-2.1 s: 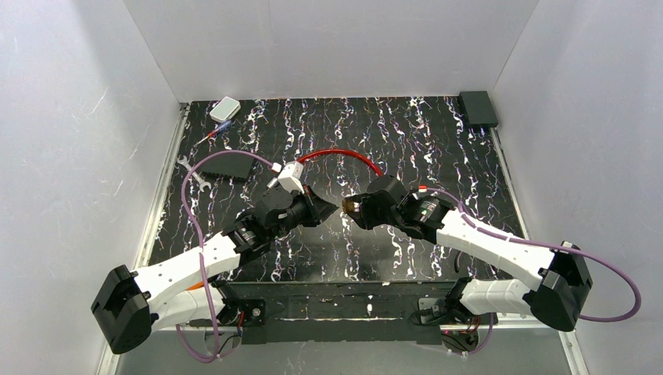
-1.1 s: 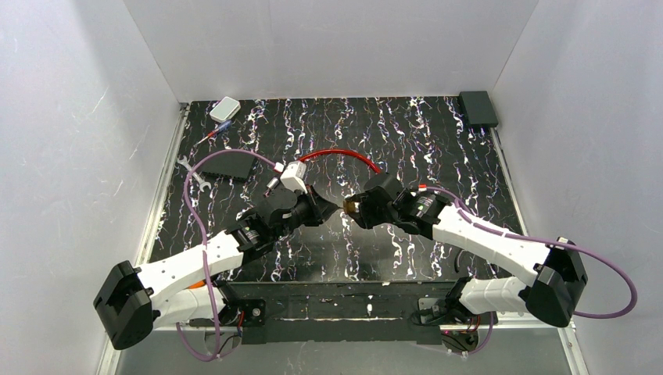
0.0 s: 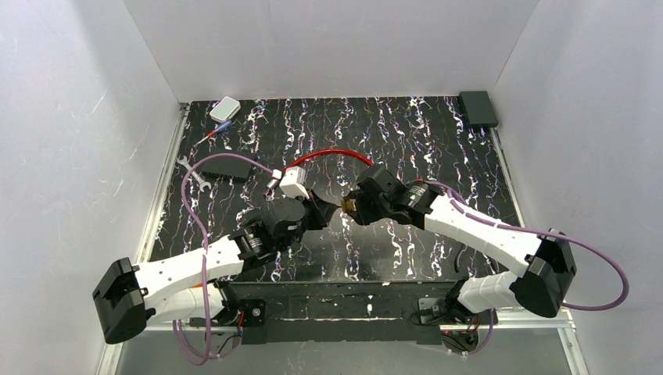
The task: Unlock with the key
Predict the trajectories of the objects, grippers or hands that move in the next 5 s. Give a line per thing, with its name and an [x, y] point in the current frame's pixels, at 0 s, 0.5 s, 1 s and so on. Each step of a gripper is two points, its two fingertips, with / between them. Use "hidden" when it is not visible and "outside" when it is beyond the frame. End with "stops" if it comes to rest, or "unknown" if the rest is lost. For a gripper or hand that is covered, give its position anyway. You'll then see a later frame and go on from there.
robot's left gripper: [336, 205]/[336, 205] [335, 205]/[335, 205] [333, 205]/[333, 205] [328, 200]/[328, 200] [325, 195]/[325, 195] [327, 197]/[327, 197] [328, 198]/[328, 198] [330, 198]/[330, 198] [329, 196]/[329, 196] stops
robot's right gripper: [347, 199]/[350, 213] [345, 197]/[348, 211] [342, 196]/[345, 210] [339, 195]/[342, 209] [340, 194]/[343, 208] [341, 191]/[343, 205] stops

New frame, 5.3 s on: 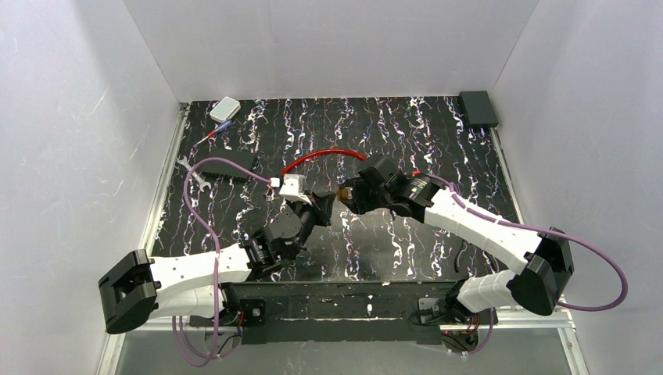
robot's left gripper: [334, 193]/[334, 193] [335, 195]/[335, 195] [339, 194]/[339, 194] [339, 191]/[347, 193] [316, 195]/[336, 203] [317, 201]/[326, 204] [325, 198]/[331, 201] [333, 196]/[338, 198] [337, 197]/[340, 198] [342, 195]/[342, 195] [344, 195]/[346, 196]

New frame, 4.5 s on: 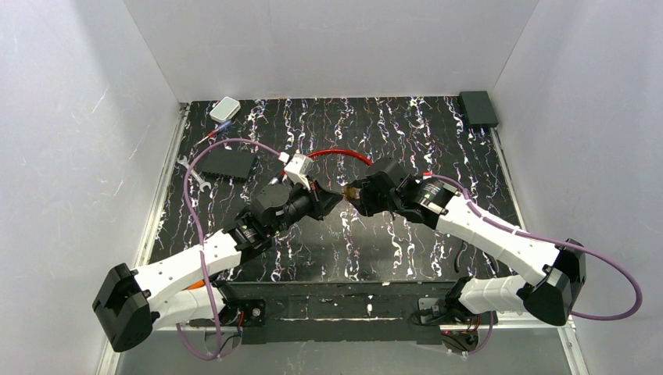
robot's left gripper: [341, 195]/[341, 195] [345, 195]/[345, 195] [323, 193]/[331, 200] [333, 195]/[339, 199] [339, 193]/[343, 196] stops

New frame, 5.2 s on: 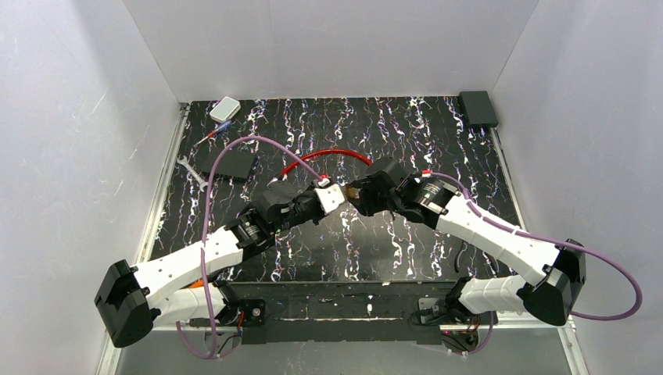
robot's left gripper: [344, 193]/[344, 193] [336, 182]/[345, 203] [319, 182]/[338, 203] [332, 189]/[349, 198] [341, 187]/[354, 191] [348, 189]/[357, 192] [358, 187]/[359, 187] [353, 187]/[355, 188] [345, 189]/[346, 190] [339, 193]/[340, 193] [340, 197]/[341, 197]
robot's right gripper: [349, 187]/[351, 201] [350, 189]/[353, 203] [356, 187]/[359, 201] [356, 187]/[360, 201] [355, 188]/[359, 201] [355, 188]/[358, 202] [358, 184]/[361, 198] [360, 170]/[368, 202] [373, 172]/[387, 190] [351, 191]/[364, 191] [353, 190]/[356, 190]

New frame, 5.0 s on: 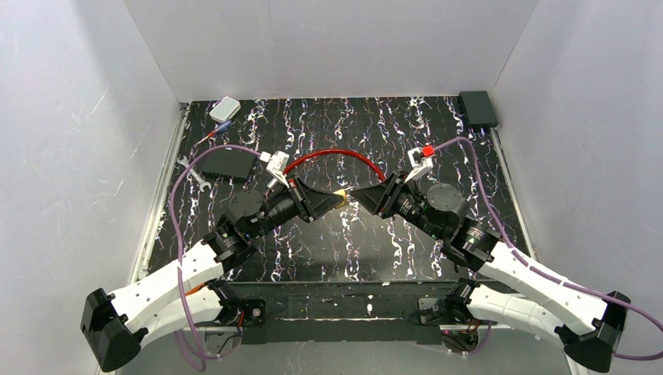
small brass padlock: [342, 197] [341, 197] [340, 198] [335, 201] [332, 208] [332, 209] [329, 210] [326, 211] stops
robot's left gripper: [340, 196]/[341, 197] [339, 198]/[340, 199] [337, 199]/[338, 200] [331, 203]/[332, 205] [332, 210]/[333, 212] [332, 208]/[332, 210] [330, 207]/[331, 209] [324, 208]/[325, 210] [326, 216]/[326, 218] stops
robot's right gripper: [352, 191]/[357, 191] [355, 191]/[356, 191] [352, 193]/[353, 193] [353, 187]/[370, 194] [348, 177]/[357, 178] [327, 203]/[333, 203] [329, 203]/[345, 204] [351, 205]/[373, 190] [335, 226]/[346, 200] [326, 232]/[329, 210] [324, 229]/[326, 218]

